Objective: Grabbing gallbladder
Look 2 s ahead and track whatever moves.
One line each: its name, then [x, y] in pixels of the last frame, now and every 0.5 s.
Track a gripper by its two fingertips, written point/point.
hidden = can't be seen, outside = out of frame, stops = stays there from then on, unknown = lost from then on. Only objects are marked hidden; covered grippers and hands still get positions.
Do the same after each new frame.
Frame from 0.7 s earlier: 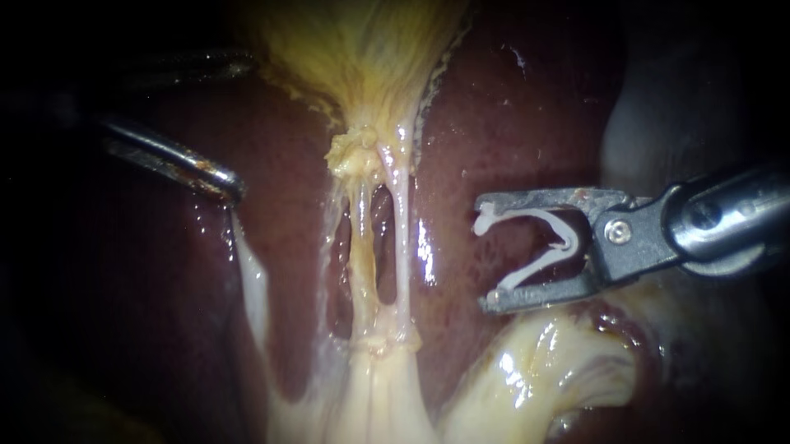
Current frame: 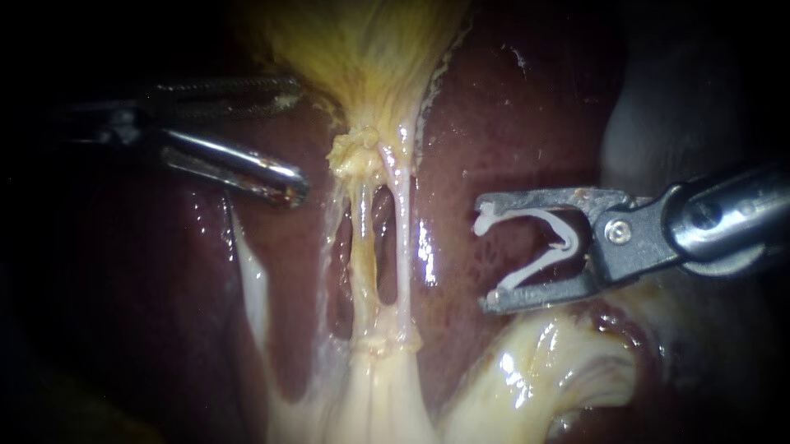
left gripper: [301, 91]/[304, 192] [350, 130]/[359, 205] [362, 146]/[370, 178] [338, 133]/[341, 145] [297, 103]/[299, 115]

